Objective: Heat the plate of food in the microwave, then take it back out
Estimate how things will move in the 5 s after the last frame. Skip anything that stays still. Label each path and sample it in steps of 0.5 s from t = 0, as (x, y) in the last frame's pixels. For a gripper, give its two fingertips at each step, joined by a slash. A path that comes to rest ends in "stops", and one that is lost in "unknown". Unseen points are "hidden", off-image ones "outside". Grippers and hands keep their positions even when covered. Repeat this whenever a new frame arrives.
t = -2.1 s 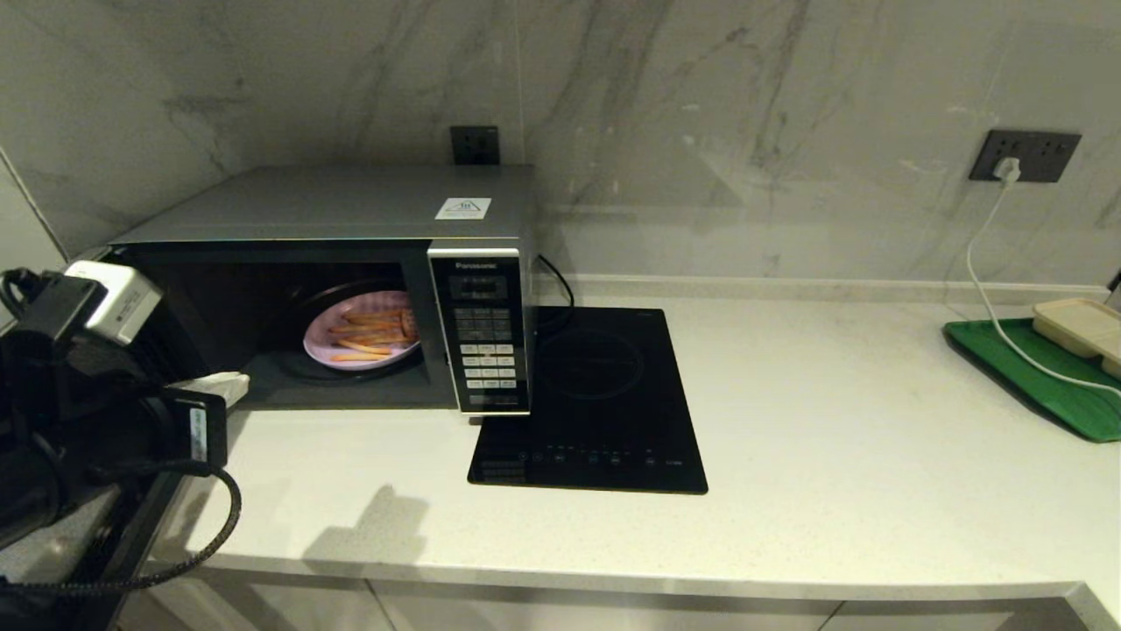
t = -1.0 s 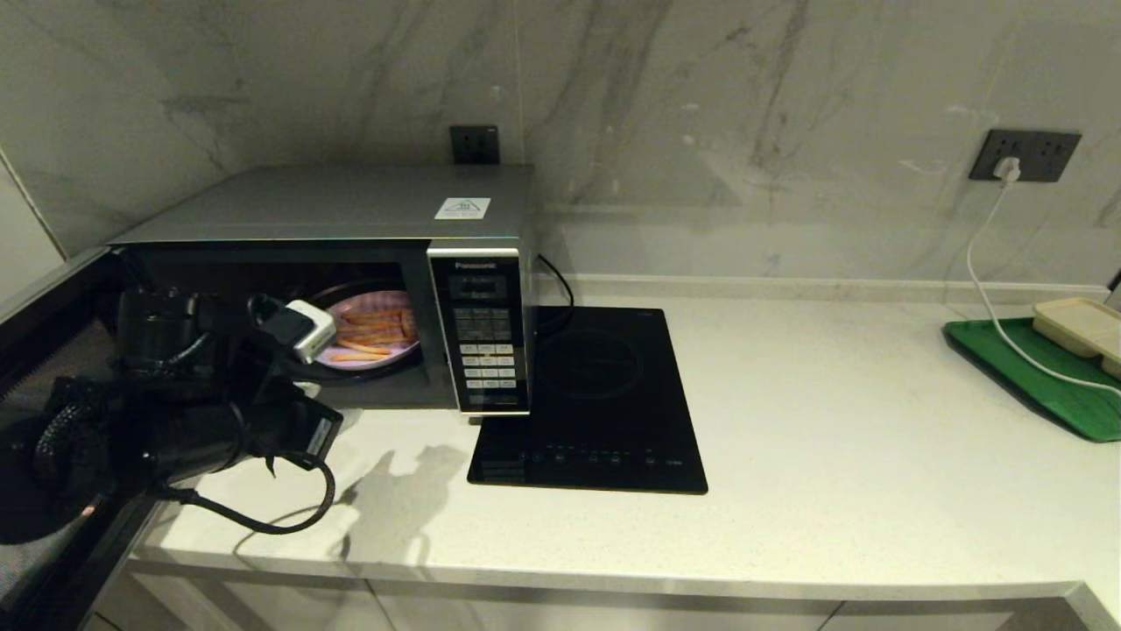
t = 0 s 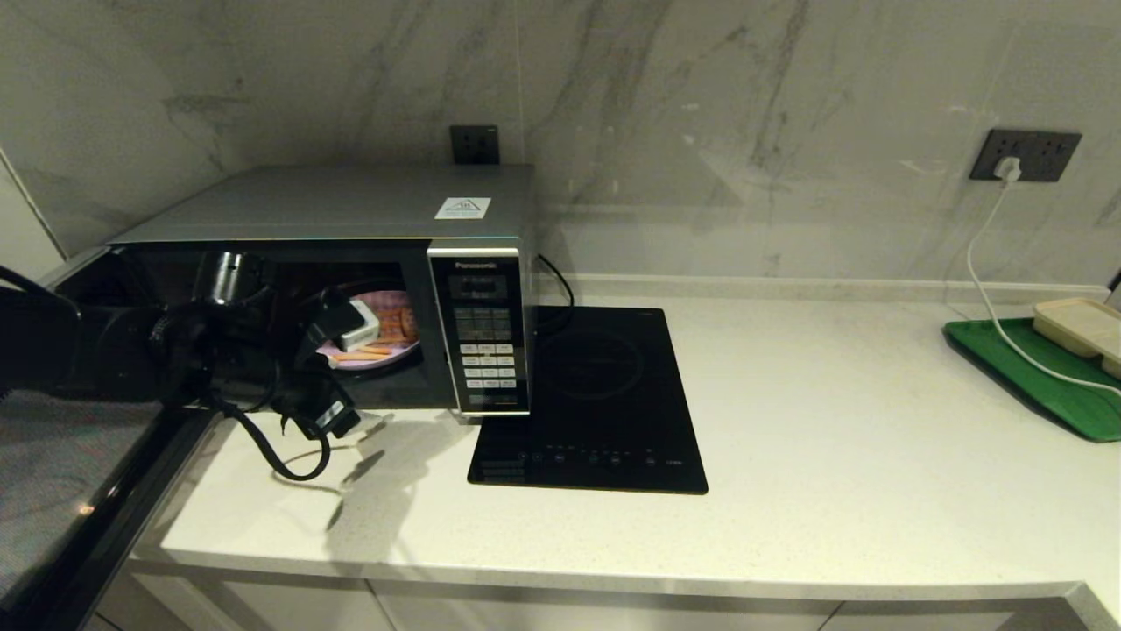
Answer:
purple plate of fries: (366, 330) (366, 330) (366, 330) (366, 330) (365, 332) (362, 334) (359, 338) (351, 343) (344, 344) (336, 345) (327, 352)
robot's left gripper: (328, 367)/(372, 422) (345, 368)/(386, 421) (345, 360)/(384, 412) (346, 360)/(386, 412) (347, 369)/(386, 421) (345, 372)/(384, 424) (353, 380)/(376, 412) (363, 392)/(365, 394) (361, 386)/(362, 388) (354, 381)/(356, 383) (343, 399)/(344, 401)

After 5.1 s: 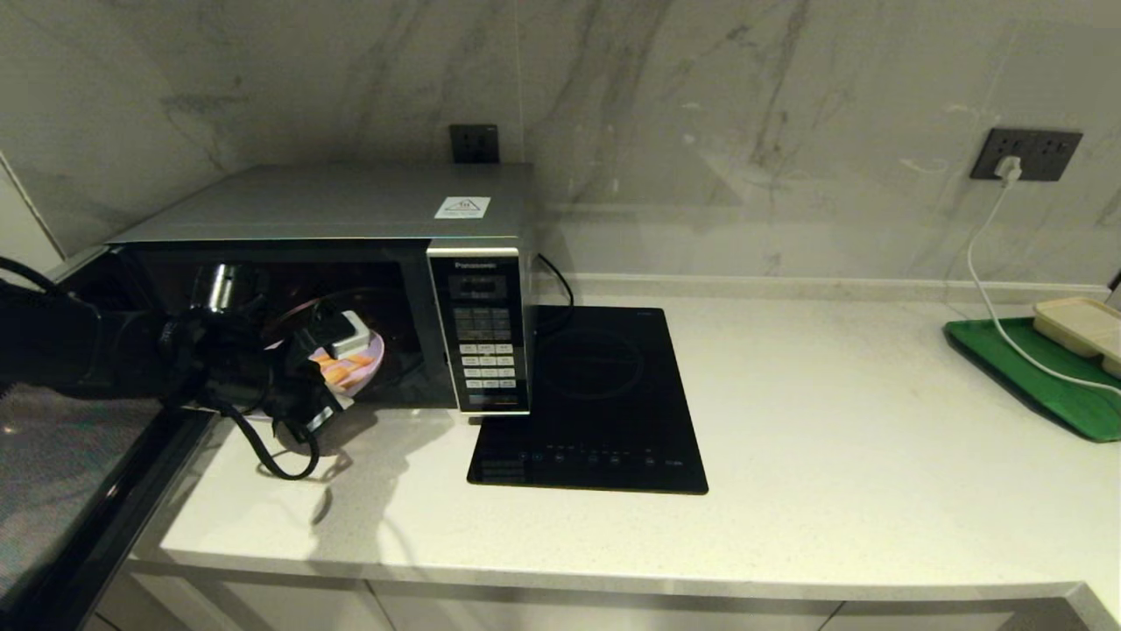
purple plate of fries: (324, 354) (314, 362) (315, 384) (361, 424) (423, 449) (494, 456) (564, 463) (596, 466) (601, 471) stops
robot's left gripper: (340, 401)/(341, 402) (327, 402)/(329, 404) (319, 431)/(321, 434) (366, 490)/(367, 494) (443, 518)/(444, 521) (560, 532)/(561, 536) (603, 529)/(604, 533) (624, 518)/(625, 521) (631, 522)/(632, 525) (632, 522)/(633, 525) (628, 501)/(647, 553)

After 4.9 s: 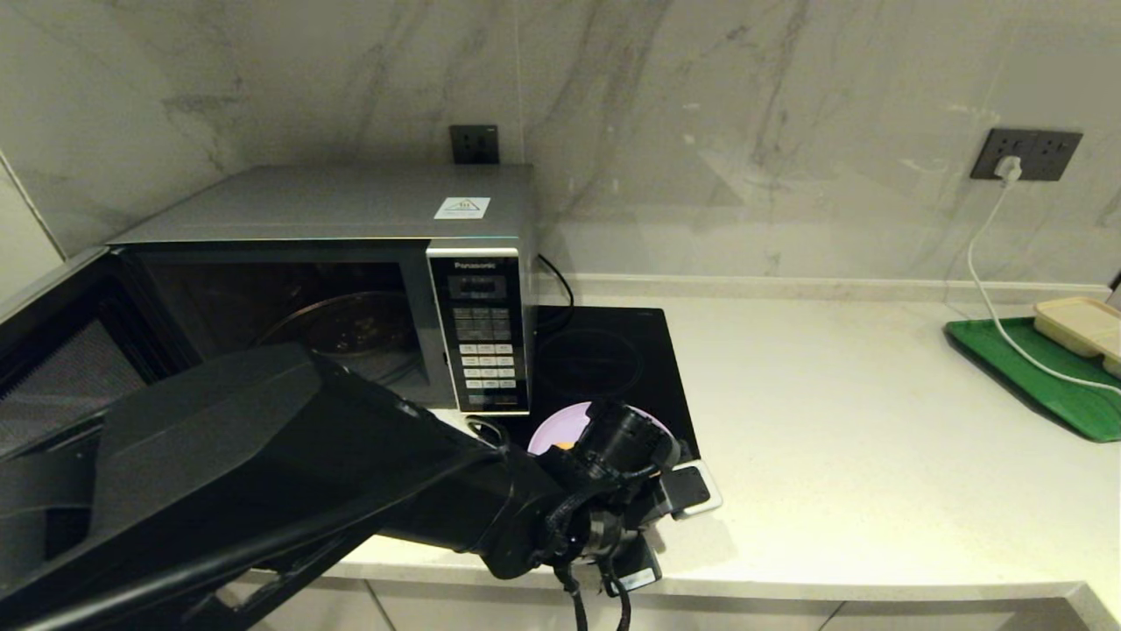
silver and black microwave door: (70, 443) (70, 443) (70, 443) (70, 443) (70, 443) (70, 443) (70, 443) (70, 443) (64, 443) (50, 438) (47, 436)
robot's left gripper: (628, 505)/(645, 551) (625, 484)/(657, 565) (556, 452)/(582, 507) (398, 418)/(399, 421) (35, 321)/(40, 322) outside outside outside outside outside outside

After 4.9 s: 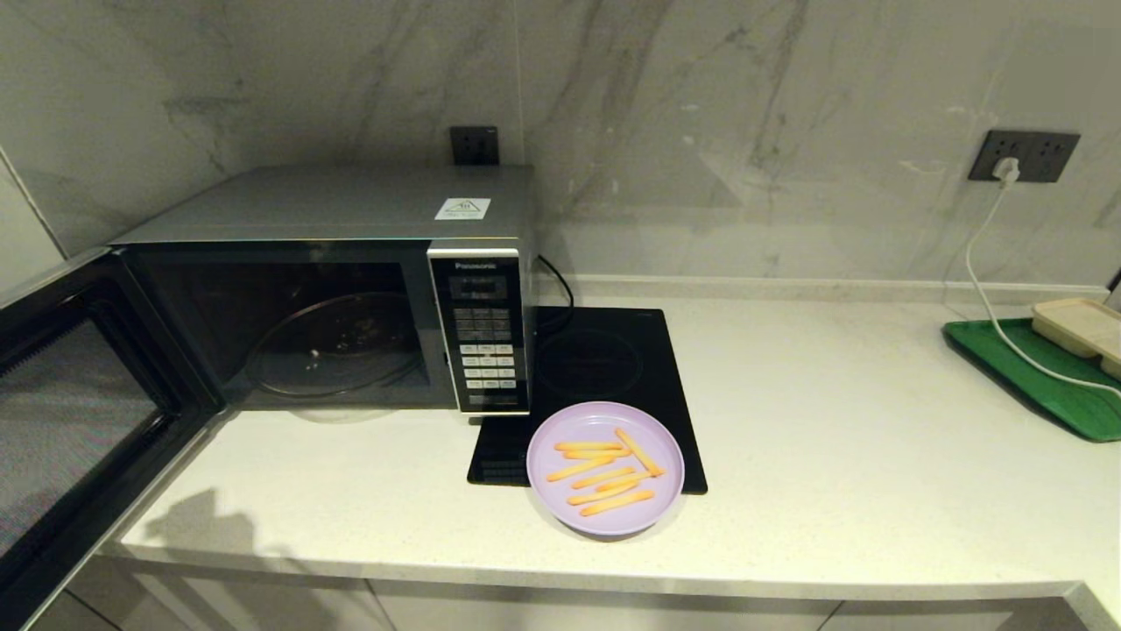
silver and black microwave door: (47, 436) (47, 436) (47, 436) (47, 436) (65, 442) (127, 438) (226, 397) (263, 367) (268, 361) (273, 352) (275, 344)
robot's left gripper: outside outside outside outside outside outside (19, 375)/(23, 374) (145, 427)/(149, 426) (332, 357)/(334, 357) (374, 357)/(376, 357) (390, 327)/(393, 326)

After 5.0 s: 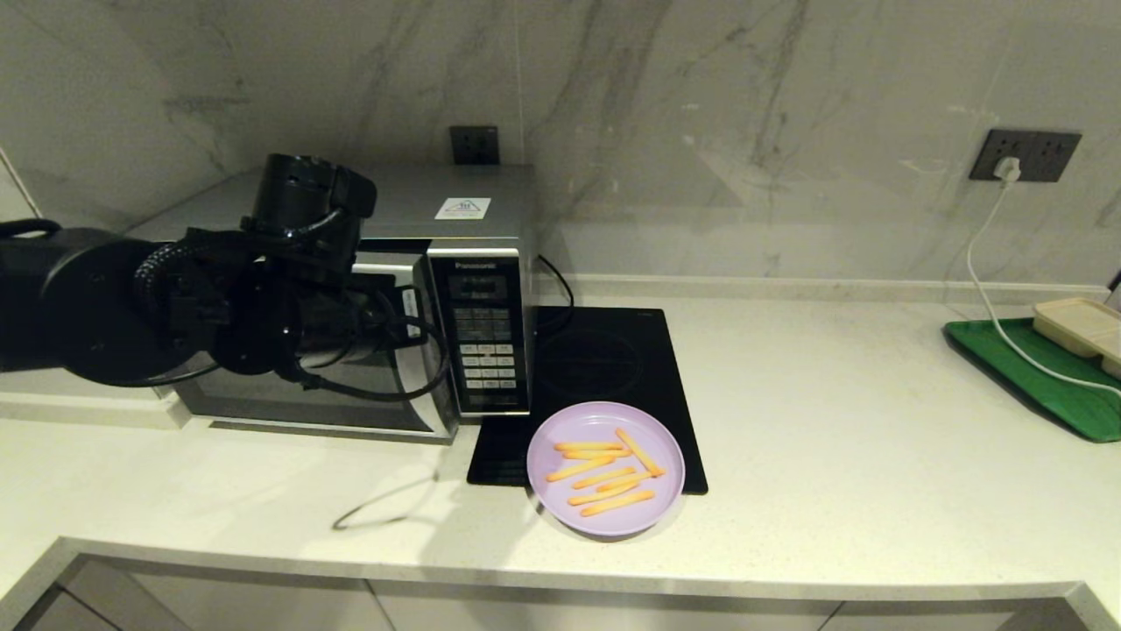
robot's left gripper: (390, 327)/(393, 326) (402, 320)/(404, 320) (406, 303)/(408, 303) (401, 306)/(404, 306) (332, 251)/(334, 251) (81, 245)/(86, 245) outside outside outside outside outside

